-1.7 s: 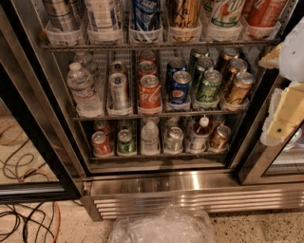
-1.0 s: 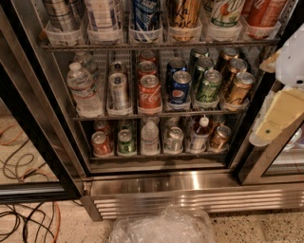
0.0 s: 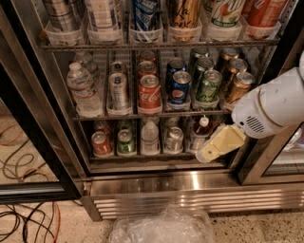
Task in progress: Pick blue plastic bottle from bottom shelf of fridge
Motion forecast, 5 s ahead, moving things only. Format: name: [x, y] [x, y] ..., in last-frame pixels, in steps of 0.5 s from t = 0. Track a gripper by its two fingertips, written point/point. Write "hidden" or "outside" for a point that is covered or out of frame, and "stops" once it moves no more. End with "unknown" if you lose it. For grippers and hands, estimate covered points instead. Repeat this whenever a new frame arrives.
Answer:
robot gripper: [199, 159]/[233, 104] [197, 159]/[232, 104] [180, 168]/[225, 117] [160, 179]/[216, 134] [150, 182]/[210, 149] [150, 182]/[208, 152] [151, 183]/[205, 160] [162, 179]/[213, 165] [163, 167]/[215, 156] [159, 153]/[211, 145] [159, 146]/[211, 140]

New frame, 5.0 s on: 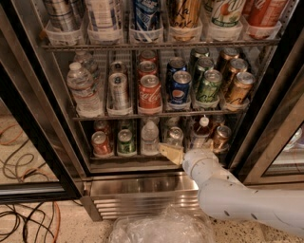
robot gripper: [159, 146]/[211, 140] [159, 147]/[211, 142] [159, 151]/[208, 148] [158, 156]/[203, 156] [162, 157]/[198, 159] [168, 156]/[196, 159] [175, 155]/[197, 158] [179, 152]/[197, 155] [182, 150]/[199, 152] [184, 148]/[202, 151] [186, 147]/[204, 149]

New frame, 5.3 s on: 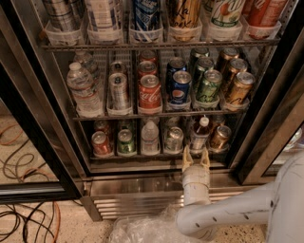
robot gripper: [187, 146]/[206, 148] [187, 145]/[208, 147] [188, 145]/[211, 147] [188, 142]/[211, 143] [187, 140]/[210, 140] [186, 138]/[210, 136] [184, 134]/[210, 134] [185, 134]/[209, 135] [186, 134]/[209, 135] [188, 133]/[210, 135] [189, 131]/[212, 134]

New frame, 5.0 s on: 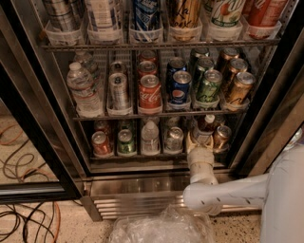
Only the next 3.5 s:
blue-labelled plastic tea bottle: [202, 132] [203, 133] [204, 133] [204, 133] [204, 134] [206, 134] [209, 137] [206, 149]
second plastic tea bottle: [195, 121] [195, 121] [196, 122] [196, 123] [196, 123] [197, 125] [199, 129] [199, 132]
robot gripper: [189, 131]/[212, 134] [190, 131]/[213, 134] [190, 131]/[213, 135] [190, 131]/[214, 135] [190, 131]/[214, 135] [191, 133]/[216, 137] [193, 138]/[219, 142] [189, 151]/[215, 155]

